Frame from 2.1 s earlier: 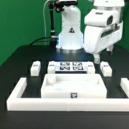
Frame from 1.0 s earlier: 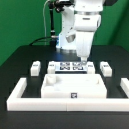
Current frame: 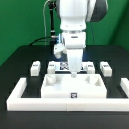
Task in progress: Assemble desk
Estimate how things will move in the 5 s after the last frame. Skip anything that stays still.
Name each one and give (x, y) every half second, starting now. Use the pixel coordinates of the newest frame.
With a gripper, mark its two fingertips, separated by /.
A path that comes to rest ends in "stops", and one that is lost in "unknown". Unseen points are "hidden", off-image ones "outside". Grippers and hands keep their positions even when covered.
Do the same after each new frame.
white desk top: (74, 86) (74, 86) (74, 86) (74, 86) (74, 86) (74, 86) (74, 86) (75, 86) (79, 87) (88, 89) (97, 91)
gripper: (74, 78)/(72, 70) (74, 78)/(73, 73) (73, 76)/(73, 76) (73, 76)/(73, 75) (73, 79)/(72, 72) (73, 82)/(71, 74) (72, 80)/(72, 76) (72, 78)/(72, 78) (74, 80)/(74, 79) (93, 84)/(93, 83) (94, 84)/(94, 83)

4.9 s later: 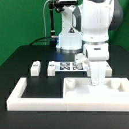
gripper: (94, 84)/(94, 83) (95, 88)/(93, 80) (95, 88)/(93, 79) (94, 79)/(94, 70) (100, 70)/(109, 64) (101, 70)/(115, 67) (106, 69)/(122, 67) (105, 69)/(121, 67) (101, 69)/(116, 66) (101, 70)/(117, 68) (101, 72)/(116, 70)

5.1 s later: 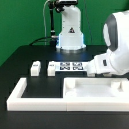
white desk leg: (106, 69) (106, 69) (106, 69) (105, 54) (107, 58) (108, 60) (112, 50) (118, 58) (124, 64) (124, 65) (123, 68)
gripper: (101, 72)/(116, 70) (105, 71)/(112, 70) (105, 70)/(112, 69) (103, 53)/(111, 52) (106, 51)/(114, 50) (105, 51)/(114, 50) (108, 36)/(118, 34) (114, 41)/(123, 41) (122, 49)/outside (121, 47)/outside (119, 50)/(128, 50)

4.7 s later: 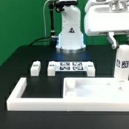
white desk top: (97, 91) (97, 91) (97, 91) (97, 91) (97, 91) (94, 91) (93, 91) stops
white desk leg: (123, 65) (124, 71) (125, 74) (126, 77) (127, 77) (125, 77) (124, 77) (125, 77) stops
gripper: (118, 48)/(127, 47) (120, 54)/(128, 53) (123, 57)/outside (122, 60)/outside (126, 60)/outside (120, 60)/(128, 60) (115, 61)/outside (114, 61)/outside (121, 60)/outside (117, 65)/outside (118, 65)/outside

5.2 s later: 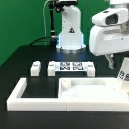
white desk top: (93, 91) (94, 91) (96, 91) (97, 91) stops
gripper: (116, 67)/outside (120, 67)/outside (121, 66)/outside (121, 66)/outside (125, 65)/outside (123, 65)/outside (118, 65)/outside (117, 69)/outside (122, 68)/outside (127, 68)/outside (125, 67)/outside

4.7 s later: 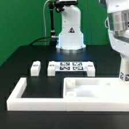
gripper: (128, 68)/outside (119, 68)/outside (117, 70)/outside (120, 69)/outside (122, 69)/outside (127, 68)/outside (119, 67)/outside (114, 69)/outside (120, 70)/outside (120, 69)/outside (122, 69)/(126, 71)

